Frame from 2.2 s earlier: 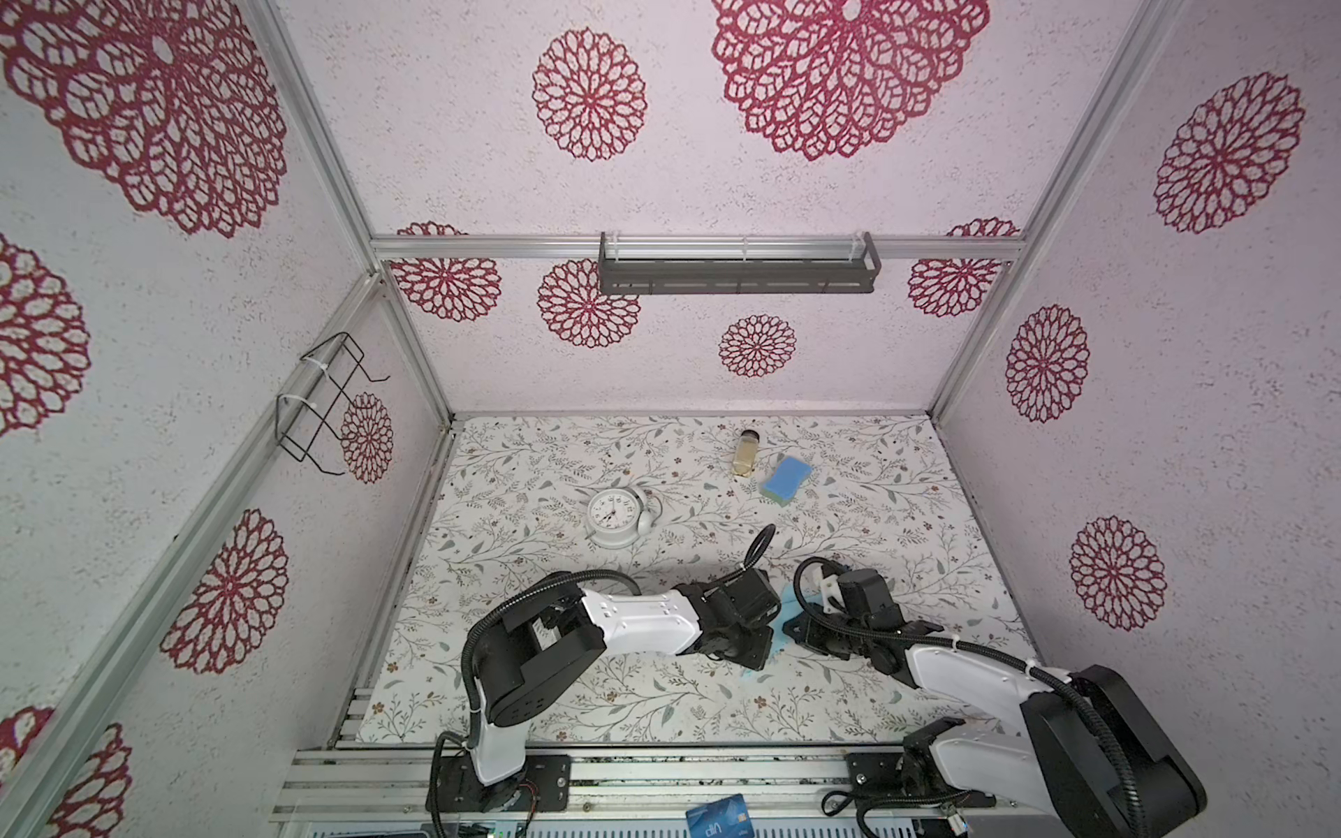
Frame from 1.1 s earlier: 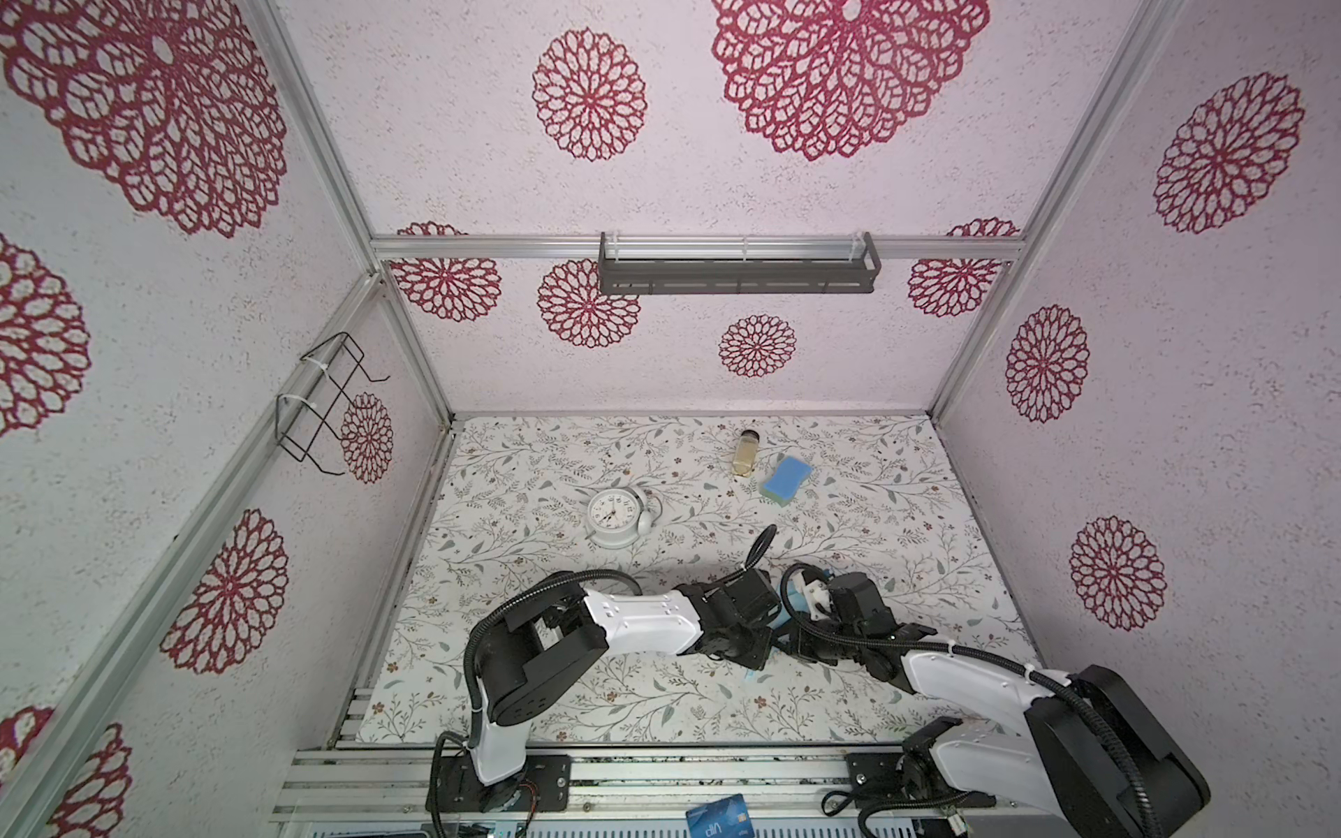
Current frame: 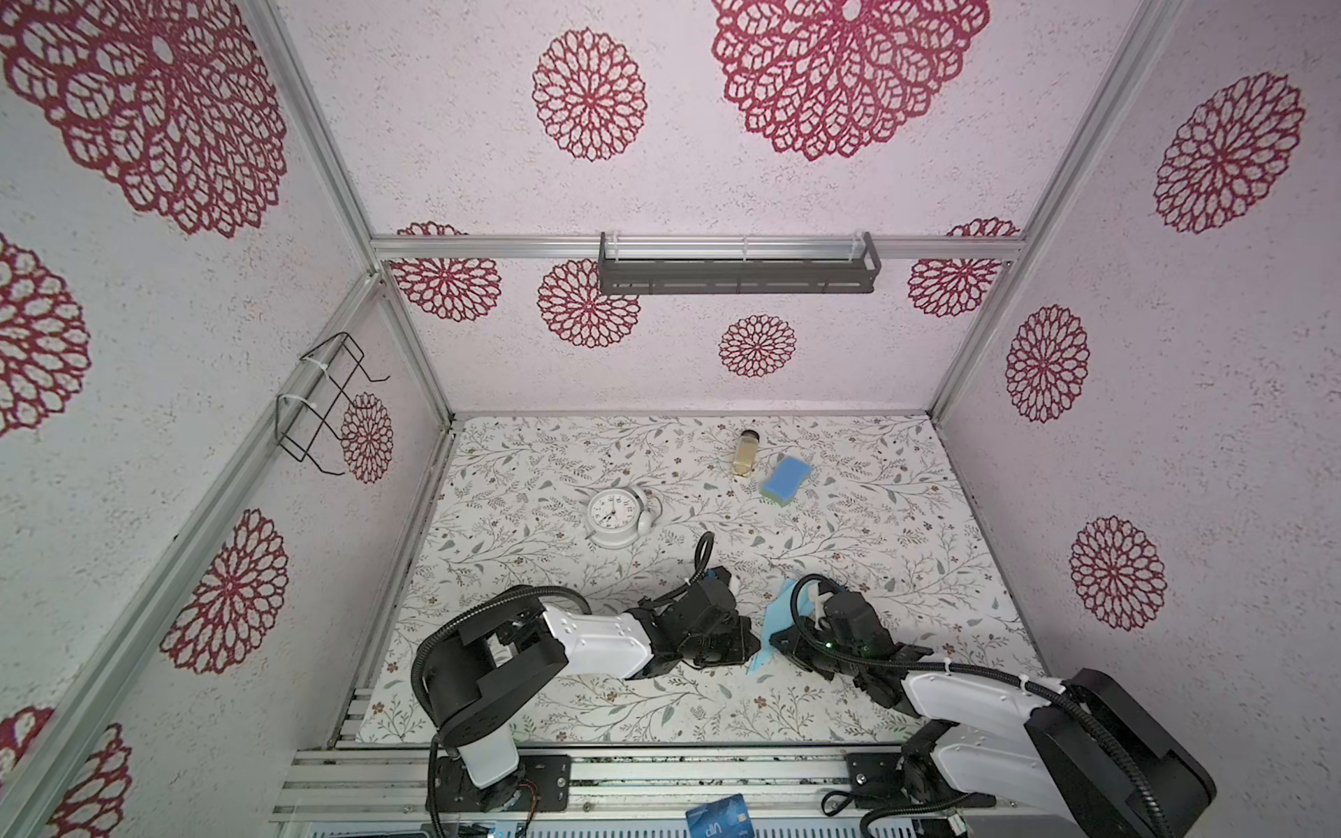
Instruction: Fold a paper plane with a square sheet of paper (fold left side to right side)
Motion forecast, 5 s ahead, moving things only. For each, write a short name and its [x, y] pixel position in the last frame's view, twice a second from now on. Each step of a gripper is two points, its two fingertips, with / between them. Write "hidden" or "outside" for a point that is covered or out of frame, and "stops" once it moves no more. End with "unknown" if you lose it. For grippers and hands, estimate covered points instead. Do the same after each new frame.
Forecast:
robot's left gripper: [759, 648]/[760, 648] [768, 654]/[769, 654] [770, 651]/[770, 651] [759, 659]/[760, 658] [721, 674]/[722, 674] [762, 645]/[763, 645] [755, 649]/[756, 649] [755, 652]/[755, 651] [755, 652]/[756, 652] [754, 653]/[755, 652] [766, 636]/[767, 636]
robot's right gripper: [772, 639]/[773, 640] [772, 637]/[773, 638] [771, 637]/[772, 638] [771, 637]/[772, 638] [770, 637]/[771, 637] [764, 637]/[765, 638] [764, 637]/[765, 638] [767, 633]/[768, 633] [781, 625]/[782, 625] [800, 613]/[801, 614] [797, 611]/[798, 611]

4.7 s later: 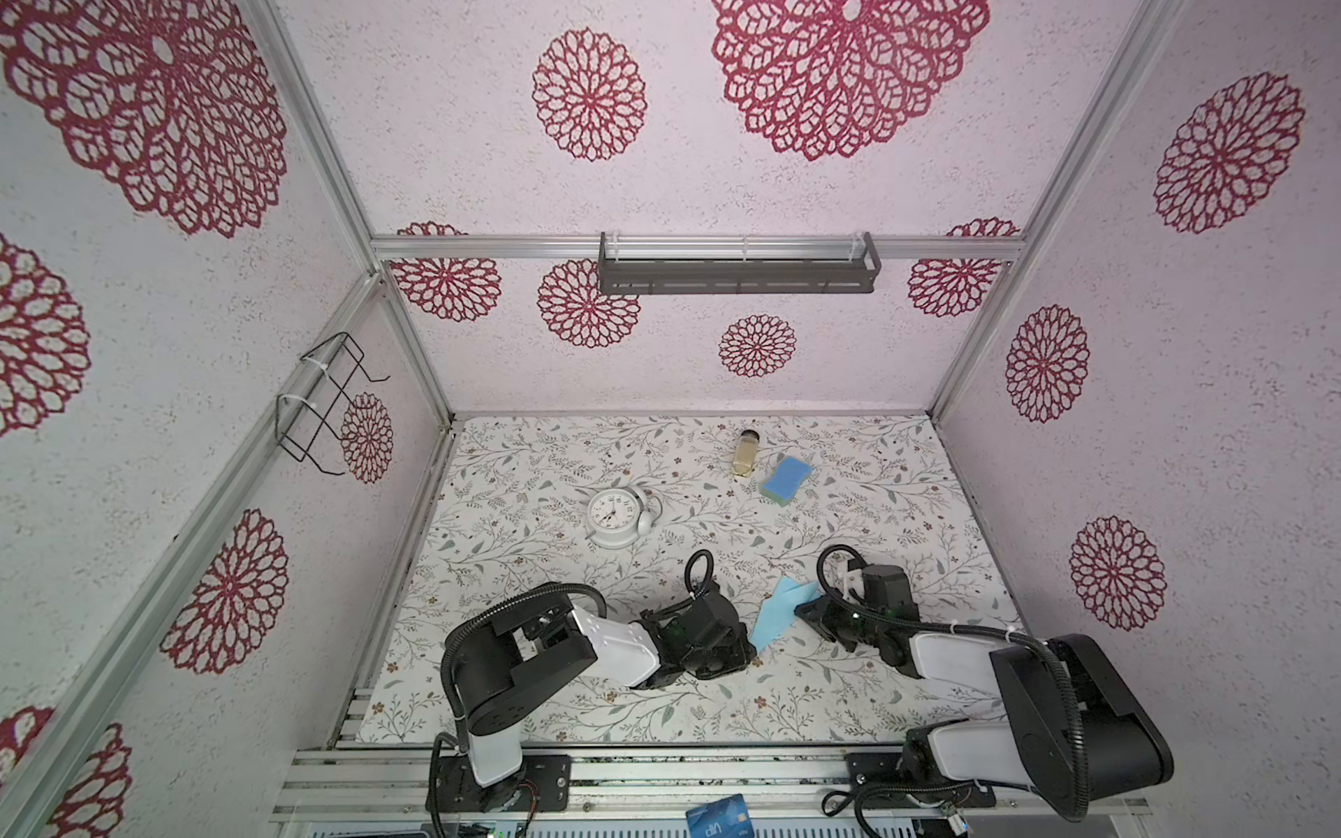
robot's left gripper: [753, 652]/[754, 652] [778, 619]/[779, 619] [774, 628]/[775, 628] [774, 628]/[775, 628] [771, 630]/[772, 630] [763, 635]/[764, 634] [751, 638]/[752, 638] [758, 640]/[759, 639] stops

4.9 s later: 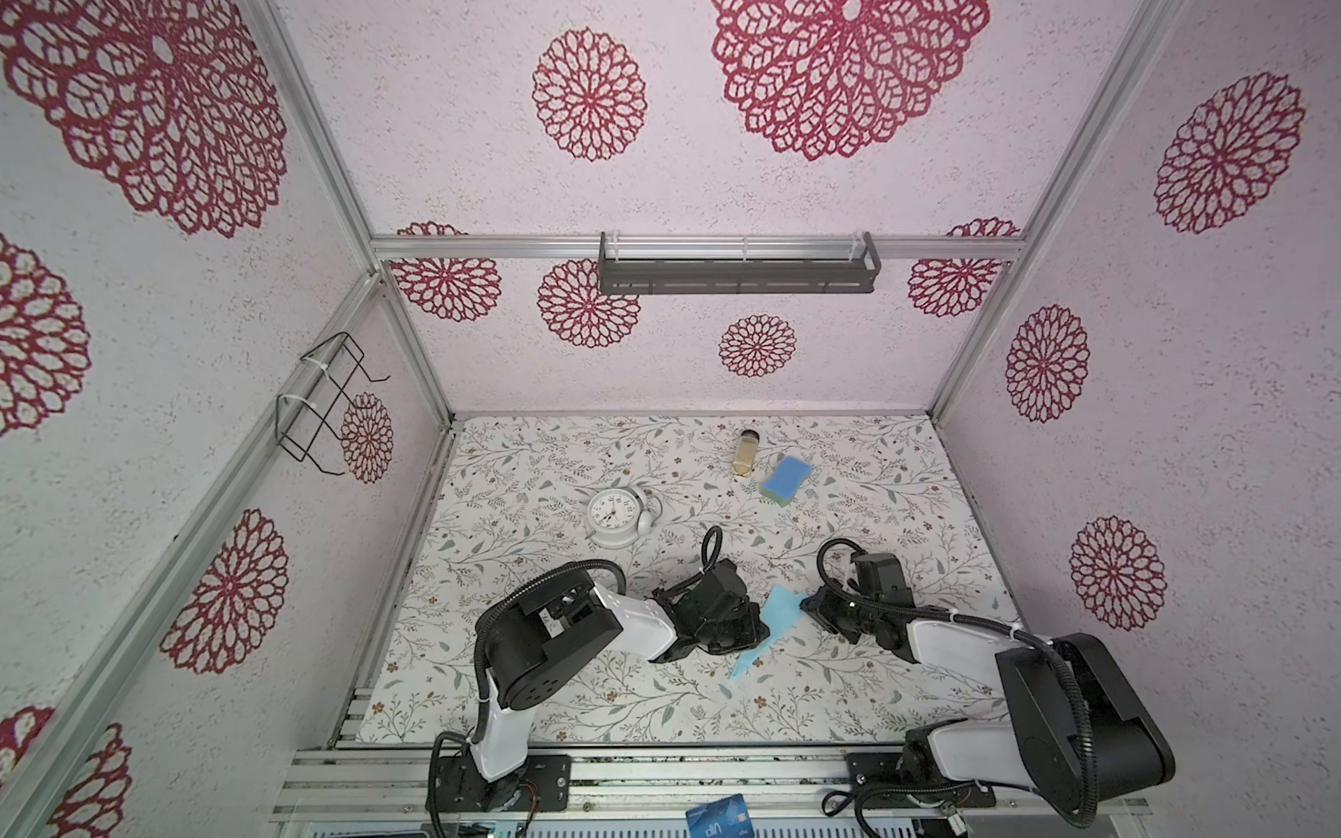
robot's left gripper: [764, 633]/[765, 633] [763, 634]/[764, 634] [763, 634]/[764, 634] [761, 636]/[762, 635] [750, 648]/[751, 648] [743, 670]/[744, 670] [720, 690]/[721, 690] [700, 627]/[708, 624] [726, 593]/[741, 588] [752, 597]/[765, 591] [775, 607]/[782, 604]
robot's right gripper: [803, 604]/[804, 605] [816, 590]/[816, 591] [802, 591]/[803, 592] [776, 619]/[777, 619] [776, 617]/[777, 618] [775, 616]/[776, 616] [766, 606]/[767, 606] [766, 585]/[767, 585] [786, 630]/[787, 630] stops

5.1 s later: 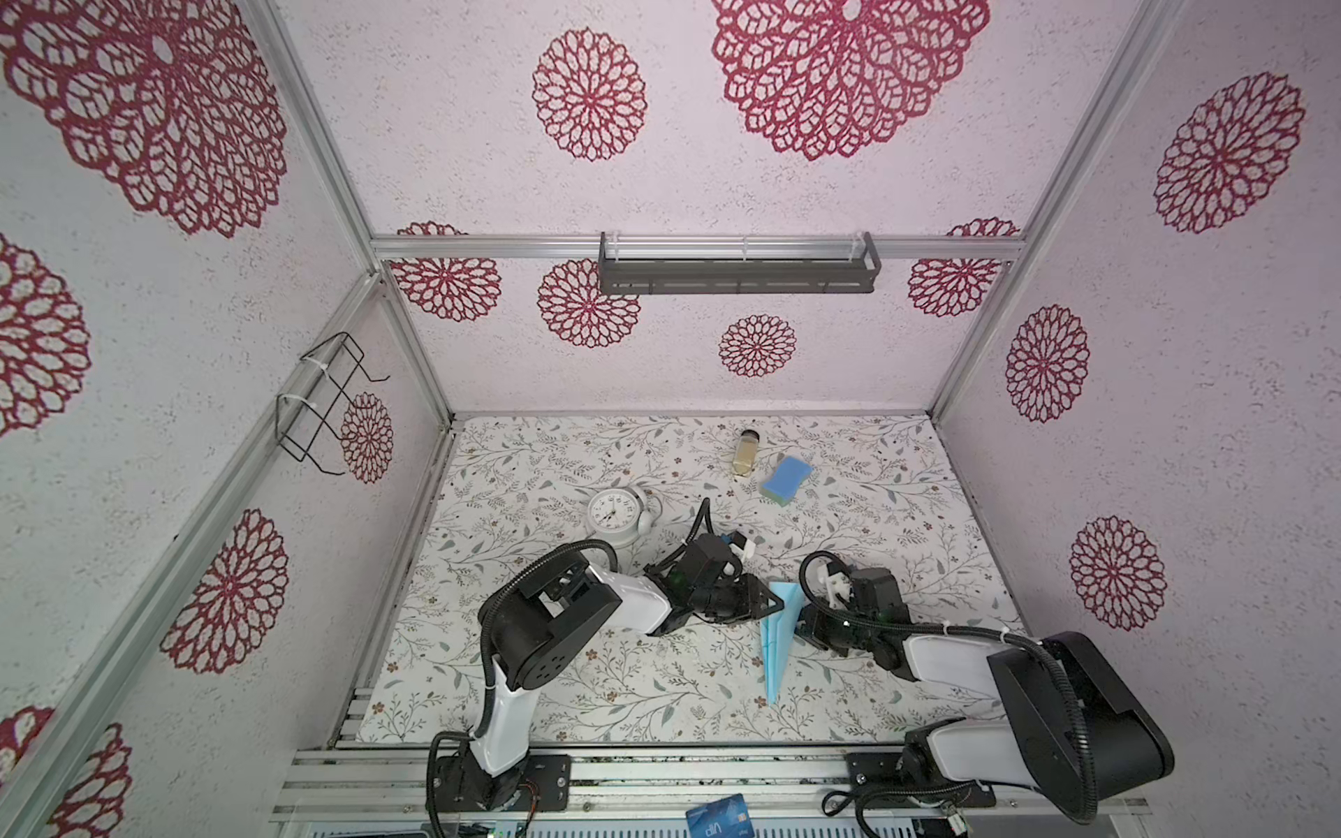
light blue folded paper: [777, 628] [751, 598] [728, 586] [710, 599] [691, 612] [697, 605] [709, 585] [714, 574] stops
robot's left gripper: [777, 609]/[783, 607] [767, 594]/[768, 594] [701, 554]/[703, 554] [680, 584]/[707, 584] [675, 598]/[707, 598] [682, 592]/[713, 592] [700, 573]/[730, 570] [690, 508]/[727, 505] [548, 504]/[610, 495] [432, 561]/[492, 538] [485, 525]/[538, 519]
robot's right gripper: [784, 622]/[785, 623] [786, 627]/[787, 627] [779, 640]/[780, 641] [778, 642]/[779, 642] [779, 641]/[779, 641] [778, 637]/[779, 637] [785, 632]/[786, 632] [790, 611]/[805, 619] [831, 552]/[881, 569] [871, 540]/[926, 555] [866, 540]/[920, 552]

